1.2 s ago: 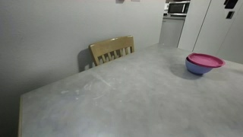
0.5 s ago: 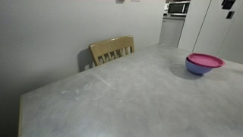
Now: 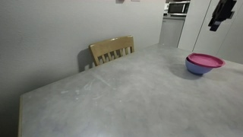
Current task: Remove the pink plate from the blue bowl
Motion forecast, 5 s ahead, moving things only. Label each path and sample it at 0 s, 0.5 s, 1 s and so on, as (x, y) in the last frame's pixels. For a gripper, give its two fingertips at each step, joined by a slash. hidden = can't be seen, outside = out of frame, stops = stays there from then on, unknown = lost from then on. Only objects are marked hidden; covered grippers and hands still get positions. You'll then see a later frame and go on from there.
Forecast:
pink plate: (206, 61) (206, 61) (206, 61) (206, 61) (206, 61) (206, 61) (207, 61) (208, 61) (203, 53) (196, 43) (185, 45)
black robot gripper: (213, 30)/(210, 26) (204, 44)/(207, 39) (198, 52)/(209, 48) (196, 61)/(211, 59) (196, 64)/(208, 62) (198, 66)/(205, 63) (200, 65)/(203, 64) (201, 64)/(202, 63) (197, 57)/(199, 55) (191, 47)/(193, 46) (181, 48)/(182, 47)

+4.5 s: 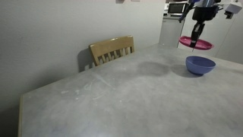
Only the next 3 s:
pink plate: (196, 43) (186, 45) (175, 47) (166, 49) (159, 63) (155, 79) (155, 79)
black robot gripper: (192, 47)/(193, 46) (181, 48)/(183, 47) (171, 49)/(172, 48) (162, 51)/(163, 49) (158, 54)/(159, 52) (156, 48)/(160, 45) (155, 39)/(161, 35)

